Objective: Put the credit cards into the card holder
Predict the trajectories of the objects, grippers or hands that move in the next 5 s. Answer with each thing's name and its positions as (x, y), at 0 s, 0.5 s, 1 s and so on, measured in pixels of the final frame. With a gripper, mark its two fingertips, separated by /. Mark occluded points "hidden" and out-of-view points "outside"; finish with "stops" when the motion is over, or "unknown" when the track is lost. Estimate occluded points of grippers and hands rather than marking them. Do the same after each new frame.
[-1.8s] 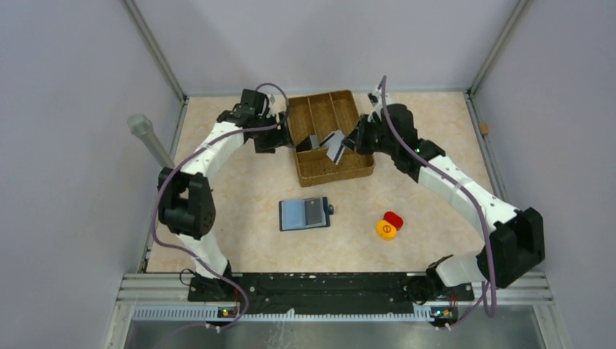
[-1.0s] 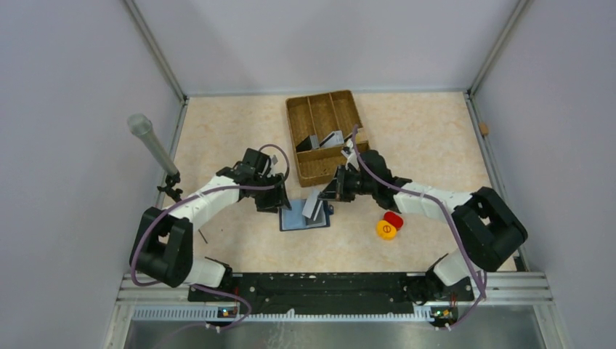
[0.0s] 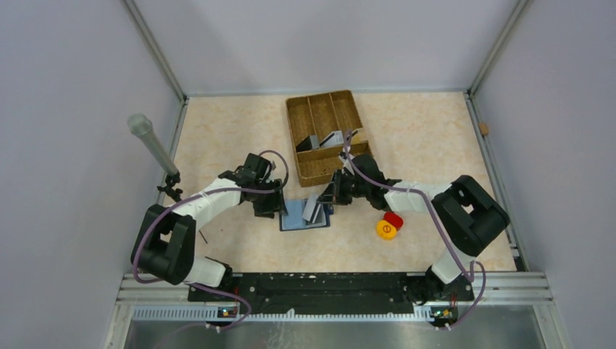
silver card with black stripe: (312, 209) (310, 212) (308, 214) (305, 216) (303, 217) stops
robot's right gripper: (317, 201)/(317, 201) (317, 202)/(317, 202) (315, 207)/(315, 207) (311, 210)/(311, 210) (308, 210)/(308, 210) (307, 210)/(307, 210) (305, 209)/(309, 210) (305, 207)/(314, 209) (303, 209)/(309, 210) (301, 209)/(307, 210) (296, 211)/(302, 212)

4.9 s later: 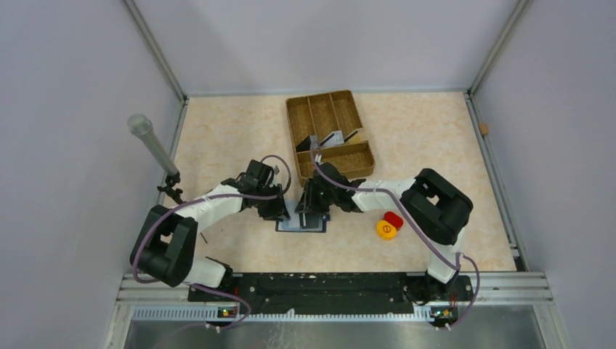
dark blue open card holder: (301, 217) (309, 218) (311, 218) stops
robot's left gripper: (285, 219)/(289, 218) (282, 216)/(290, 214) (282, 217)/(290, 215) (287, 221)/(293, 219) stops
robot's right gripper: (296, 211)/(302, 212) (300, 211)/(310, 212) (307, 215)/(318, 215) (306, 222)/(312, 222) (301, 219)/(306, 219) (309, 217)/(317, 217) (308, 222)/(315, 222) (304, 222)/(311, 222) (310, 214)/(325, 212) (332, 211)/(349, 209) (332, 213)/(341, 214)

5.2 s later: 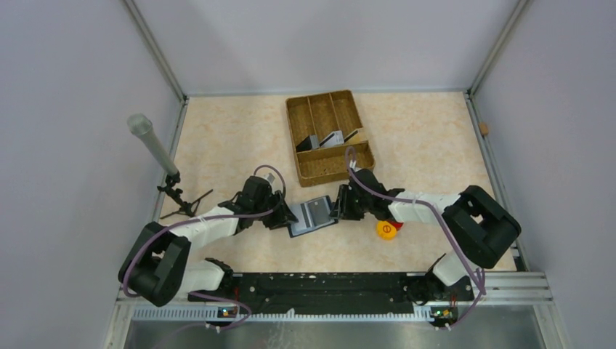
robot's left gripper: (291, 223)/(297, 220) (277, 216)/(295, 209) (251, 179)/(276, 174) (240, 183)/(267, 181) stops
robot's right gripper: (330, 216)/(336, 216) (339, 198)/(355, 198) (347, 146)/(368, 144) (354, 137)/(375, 134) (357, 137)/(375, 135) (358, 137)/(376, 135) (363, 133)/(374, 132) (369, 133)/(373, 132) (361, 130)/(373, 129) (355, 134)/(371, 132) (355, 141)/(371, 139)

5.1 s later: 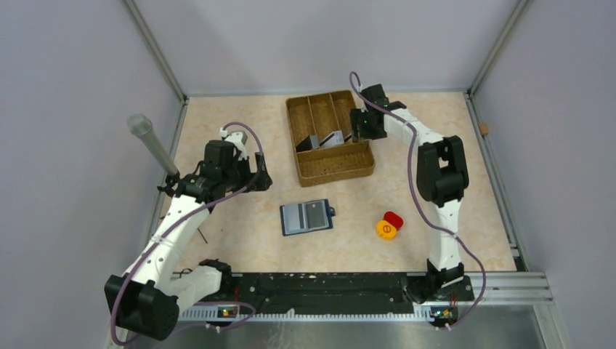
gold card with black stripe: (354, 136) (355, 136) (356, 136) (357, 135) (359, 133) (359, 134) (356, 138) (343, 166) (331, 194) (322, 213) (321, 217)
robot's left gripper: (244, 183)/(270, 181) (244, 183)/(270, 181) (245, 184)/(271, 182) (245, 184)/(271, 182) (245, 184)/(271, 182) (246, 185)/(272, 183) (246, 185)/(272, 183) (252, 185)/(277, 186) (292, 192)/(307, 204) (316, 216)/(322, 223) (319, 215)/(323, 219)
robot's right gripper: (355, 141)/(372, 139) (359, 137)/(371, 136) (362, 135)/(370, 134) (364, 133)/(369, 132) (367, 129)/(369, 129) (367, 129)/(370, 129) (370, 129)/(371, 128) (365, 126)/(365, 126) (346, 169)/(346, 169) (324, 206)/(324, 206) (326, 211)/(326, 211)

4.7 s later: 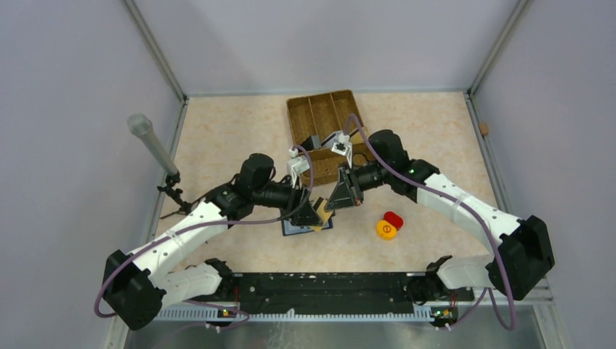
gold card with black stripe: (321, 214) (321, 219) (308, 222) (302, 216) (302, 217) (302, 217) (302, 216) (304, 219) (305, 217) stops
robot's left gripper: (316, 214)/(323, 222) (322, 219)/(322, 219) (309, 223)/(309, 223) (302, 215)/(302, 215) (302, 217)/(302, 217) (303, 217)/(303, 217) (303, 214)/(303, 214) (304, 219)/(304, 219) (306, 216)/(306, 216) stops
robot's right gripper: (324, 209)/(324, 209) (326, 212)/(326, 212) (324, 210)/(339, 203) (327, 214)/(341, 211) (333, 208)/(341, 206) (339, 210)/(339, 209) stops

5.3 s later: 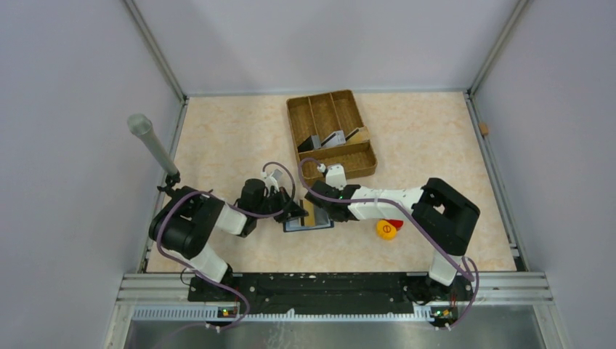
gold card with black stripe: (307, 213) (306, 213) (304, 212) (304, 213) (304, 214) (306, 215) (308, 215) (313, 215) (319, 214) stops
robot's left gripper: (307, 212)/(307, 212) (306, 212)/(311, 211) (298, 208)/(308, 206) (294, 211)/(307, 208) (290, 214)/(304, 211) (295, 222)/(308, 218) (298, 221)/(311, 217) (304, 216)/(315, 211) (310, 211)/(321, 207) (315, 210)/(325, 207) (295, 212)/(311, 208)

